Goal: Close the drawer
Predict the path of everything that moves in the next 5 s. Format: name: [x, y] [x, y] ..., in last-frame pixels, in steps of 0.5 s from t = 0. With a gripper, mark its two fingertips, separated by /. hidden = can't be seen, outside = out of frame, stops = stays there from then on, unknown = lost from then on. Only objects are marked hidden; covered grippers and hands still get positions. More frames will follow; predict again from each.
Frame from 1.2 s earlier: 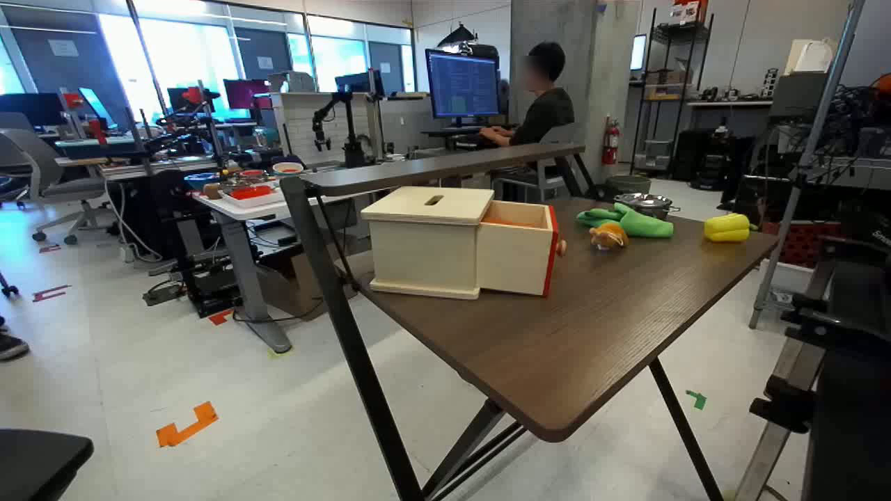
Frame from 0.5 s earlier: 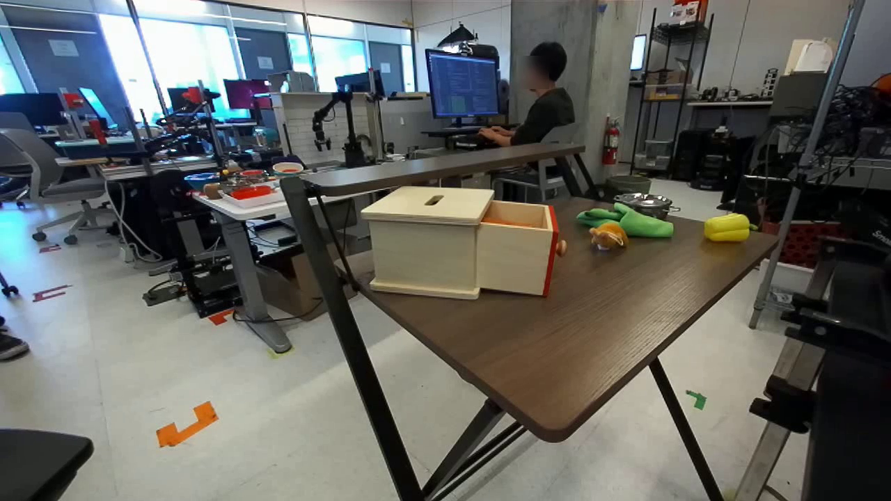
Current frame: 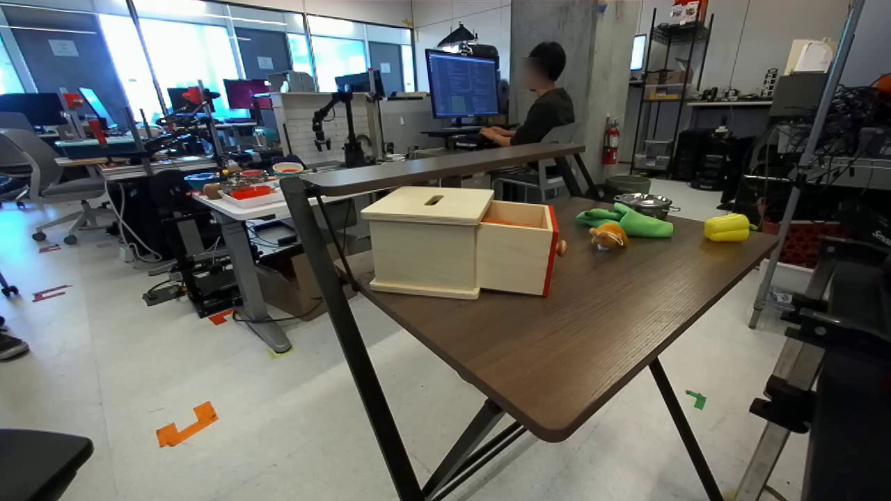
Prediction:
gripper: outside [777, 106]/[749, 119] [659, 169]/[636, 182] [655, 175]/[631, 188] [633, 189]/[619, 203] [595, 210]/[596, 221] [595, 234]/[607, 244] [601, 236]/[615, 250] [583, 233]/[597, 251] [568, 229]/[578, 247] [555, 230]/[563, 249]

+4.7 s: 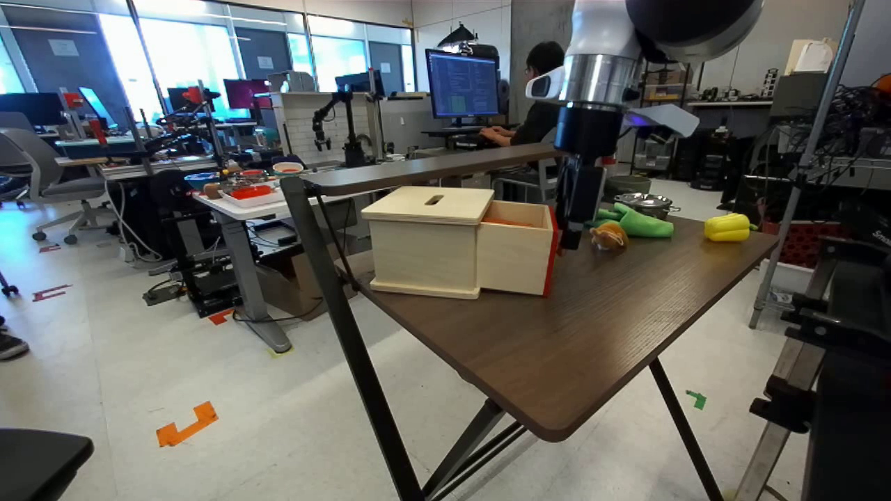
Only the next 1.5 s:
wooden drawer with red front: [512, 248] [501, 246] [459, 244] [444, 242]
gripper: [559, 229]/[568, 247] [550, 228]/[554, 247] [514, 217]/[507, 235] [497, 217]/[485, 236]

